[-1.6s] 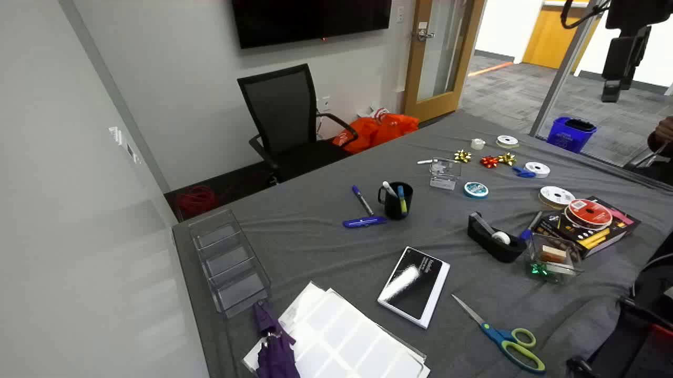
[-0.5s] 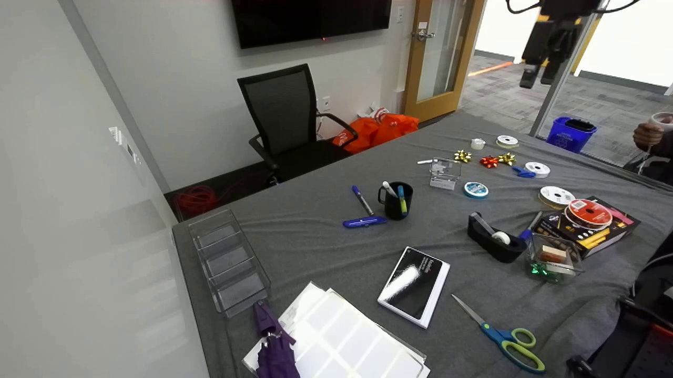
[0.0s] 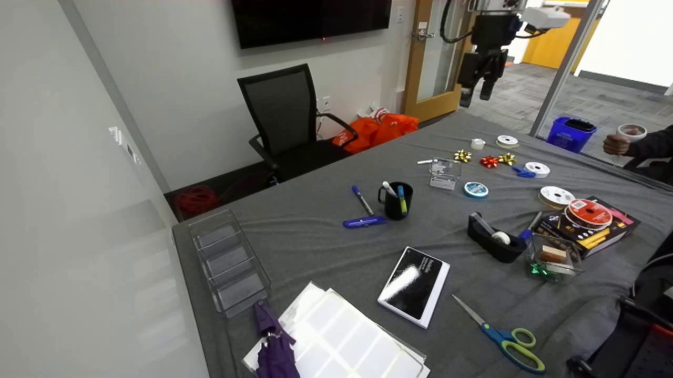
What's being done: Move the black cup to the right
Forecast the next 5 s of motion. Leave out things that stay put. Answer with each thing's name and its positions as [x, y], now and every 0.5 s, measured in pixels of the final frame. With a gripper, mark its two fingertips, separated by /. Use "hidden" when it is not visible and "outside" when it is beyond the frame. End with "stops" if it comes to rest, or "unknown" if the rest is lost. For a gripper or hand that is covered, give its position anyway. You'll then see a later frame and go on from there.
gripper: [484, 98]/[466, 104] [452, 104]/[433, 111] [445, 105]/[425, 112] [421, 120]/[400, 128] [403, 145]/[382, 153] [406, 160]/[385, 171] [402, 159]/[382, 171] [401, 159]/[382, 171] [392, 165]/[372, 173] [387, 182]/[369, 190] [387, 193]/[370, 201]

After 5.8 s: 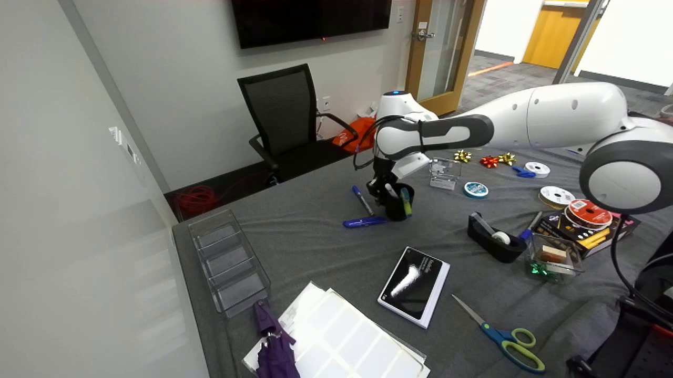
white marker: [394, 194] [394, 193] [395, 194] [400, 196] [407, 201] [401, 194] stops
gripper: [383, 201]/[378, 204] [384, 200]/[381, 202] [387, 200]/[383, 202] [389, 195]/[386, 198] [392, 191]/[388, 194] [399, 197]/[396, 199] [403, 198]/[395, 203] [408, 193]/[391, 204] [401, 197]/[386, 203] [396, 201]/[391, 202] [395, 201]/[392, 202]

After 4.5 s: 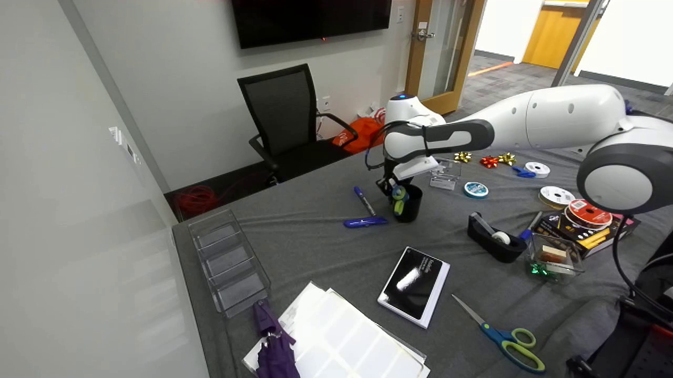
black cup: [406, 203] [406, 203] [414, 197] [422, 190] [430, 184] [447, 186] [465, 194] [482, 194] [496, 188] [503, 191] [506, 196]
blue and green scissors: [401, 201] [401, 201] [412, 194] [424, 187] [435, 181] [459, 185] [481, 191] [501, 192] [518, 185] [528, 185] [532, 193]
white marker: [399, 191] [399, 191] [407, 186] [416, 180] [425, 174] [444, 178] [462, 185] [480, 186] [495, 180] [505, 183] [508, 188]
gripper: [396, 201]/[391, 202] [396, 201]/[392, 202] [394, 199]/[390, 201] [400, 194]/[397, 196] [414, 186]/[411, 189] [426, 189]/[425, 192] [443, 202]/[443, 205] [457, 200]/[458, 204] [471, 196]/[472, 199] [480, 200]/[483, 203] [482, 204]/[485, 209]

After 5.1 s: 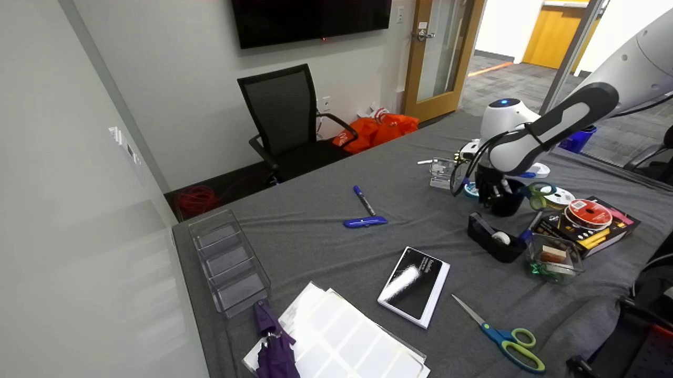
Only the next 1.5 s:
gripper: [481, 202]/[486, 209] [478, 194]/[488, 209] [461, 186]/[470, 203] [449, 177]/[454, 194]

